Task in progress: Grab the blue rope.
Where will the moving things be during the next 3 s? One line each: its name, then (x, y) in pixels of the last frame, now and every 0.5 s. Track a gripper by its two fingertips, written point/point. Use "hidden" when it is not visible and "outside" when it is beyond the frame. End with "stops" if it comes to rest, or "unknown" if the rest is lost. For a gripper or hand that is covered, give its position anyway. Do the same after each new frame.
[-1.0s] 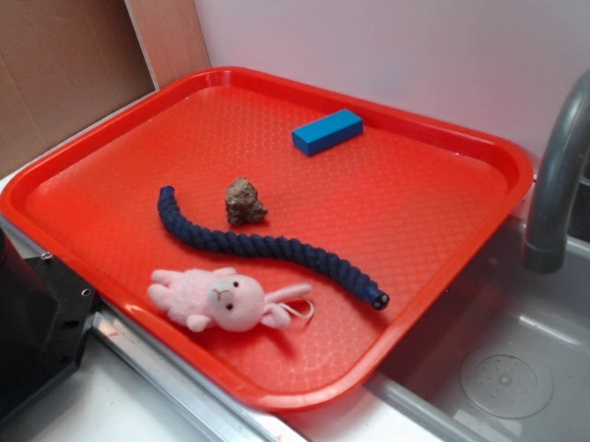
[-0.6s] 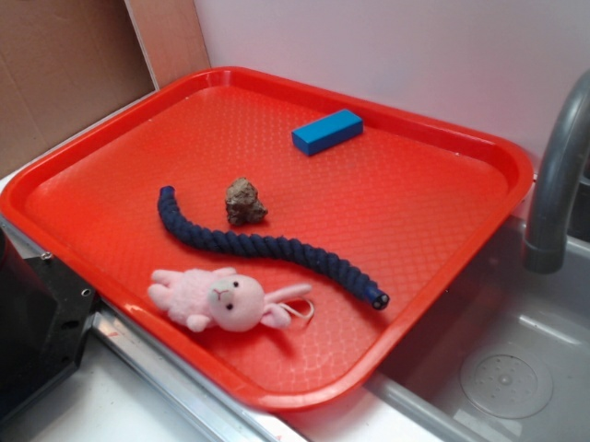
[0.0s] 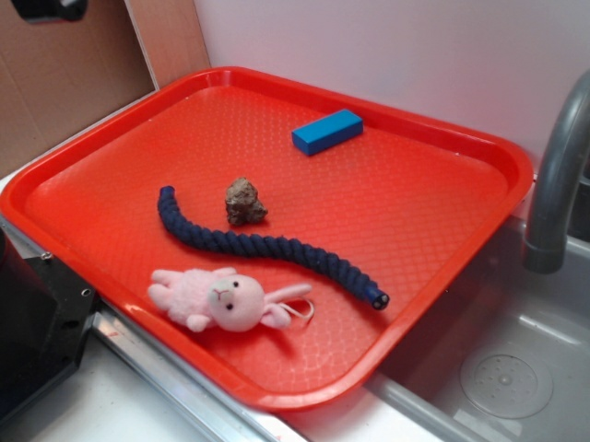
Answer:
robot's right gripper: outside/(62, 13) (50, 106)/(134, 79) (118, 183)/(192, 156) (131, 228)/(200, 200) (149, 233)/(208, 208) (165, 227)/(195, 214) (151, 174)/(180, 172)

